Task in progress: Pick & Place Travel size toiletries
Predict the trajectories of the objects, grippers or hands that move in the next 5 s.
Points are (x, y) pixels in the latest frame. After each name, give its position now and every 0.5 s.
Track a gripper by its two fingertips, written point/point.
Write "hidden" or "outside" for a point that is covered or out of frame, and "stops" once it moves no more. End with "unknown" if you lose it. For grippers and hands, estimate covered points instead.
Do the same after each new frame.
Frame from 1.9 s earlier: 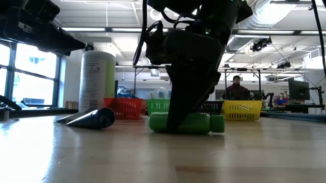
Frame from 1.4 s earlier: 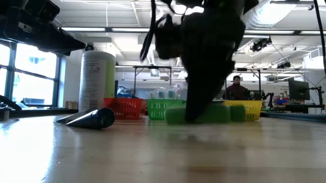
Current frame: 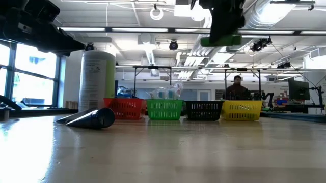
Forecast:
green bottle: (221, 41) (231, 74) (238, 96) (240, 100) stops
robot's left gripper: (84, 47)/(84, 47) (84, 47)/(84, 47) (84, 47)/(84, 47) (84, 47)/(84, 47) (84, 47)/(84, 47) (84, 47)/(84, 47) (84, 47)/(84, 47) (82, 53)/(82, 53) stops
robot's right gripper: (213, 44)/(217, 46) (230, 77)/(235, 76) (231, 99)/(239, 98) (228, 98)/(240, 96) (230, 89)/(237, 88) (223, 76)/(224, 76) (207, 78)/(207, 78) (205, 57)/(205, 57) (223, 41)/(223, 41) (235, 38)/(235, 38) (246, 29)/(246, 29)

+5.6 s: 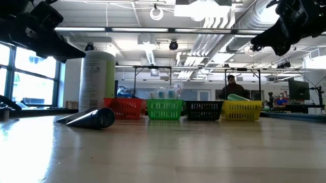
robot's left gripper: (84, 55)/(84, 55) (84, 55)/(84, 55) (88, 42)/(88, 41) (99, 60)/(99, 60) (105, 60)/(105, 60) (83, 58)/(83, 58) (48, 72)/(48, 72) (44, 73)/(46, 73) (38, 73)/(51, 72) (53, 72)/(70, 67) (60, 83)/(78, 84)

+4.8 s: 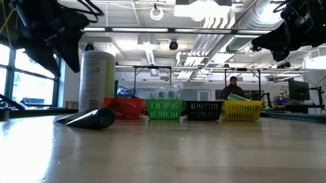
dark gray tube: (80, 116) (80, 116) (80, 116) (80, 116) (80, 116) (80, 116) (79, 116) (79, 116) (92, 100) (110, 79) (127, 59)
robot's left gripper: (59, 75)/(77, 71) (68, 96)/(87, 98) (79, 104)/(97, 106) (75, 115)/(94, 116) (77, 118)/(96, 121) (78, 119)/(95, 121) (80, 119)/(93, 121) (80, 120)/(91, 121) (81, 120)/(90, 121) (89, 102)/(97, 101) (131, 64)/(138, 58)

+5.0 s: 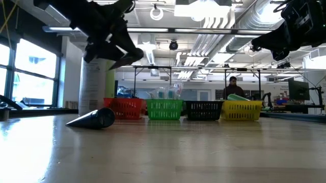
dark gray tube: (127, 59) (134, 66) (132, 79) (130, 88) (127, 103) (125, 108) stops
robot's left gripper: (131, 64)/(138, 58) (136, 67)/(143, 63) (135, 77)/(142, 76) (135, 77)/(142, 75) (131, 78)/(143, 75) (141, 79)/(148, 76) (158, 60)/(161, 58) (143, 69)/(144, 65) (119, 83)/(121, 78) (121, 82)/(123, 76) (119, 83)/(115, 80)
robot's right gripper: (253, 42)/(253, 42) (253, 43)/(253, 43) (252, 43)/(252, 43) (252, 43)/(252, 43) (252, 43)/(252, 43) (252, 43)/(252, 43) (252, 43)/(252, 43) (252, 43)/(252, 43) (252, 42)/(252, 42) (252, 36)/(252, 36) (251, 33)/(251, 33)

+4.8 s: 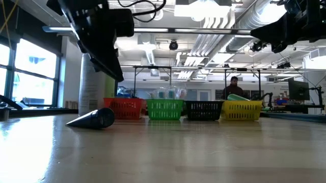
dark blue tube: (93, 119) (93, 119) (93, 119) (93, 119) (93, 119) (86, 119) (86, 119) (85, 119) stops
robot's left gripper: (121, 81)/(120, 77) (122, 82)/(117, 80) (124, 83)/(112, 79) (118, 84)/(100, 76) (108, 111)/(83, 111) (103, 129)/(78, 133) (103, 130)/(78, 134) (100, 130)/(84, 133) (98, 131)/(85, 133) (98, 131)/(85, 133) (100, 126)/(87, 128)

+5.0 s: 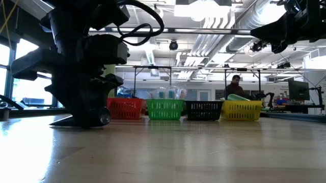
dark blue tube: (83, 118) (89, 101) (113, 59) (130, 41) (131, 70) (130, 89) (130, 91) (127, 99) (124, 106) stops
robot's left gripper: (100, 126)/(87, 128) (106, 108)/(95, 109) (127, 61)/(126, 61) (138, 37)/(143, 37) (136, 64)/(143, 64) (133, 84)/(141, 85) (133, 85)/(141, 87) (132, 85)/(142, 87) (139, 78)/(148, 76) (137, 80)/(143, 69) (65, 92)/(80, 80)

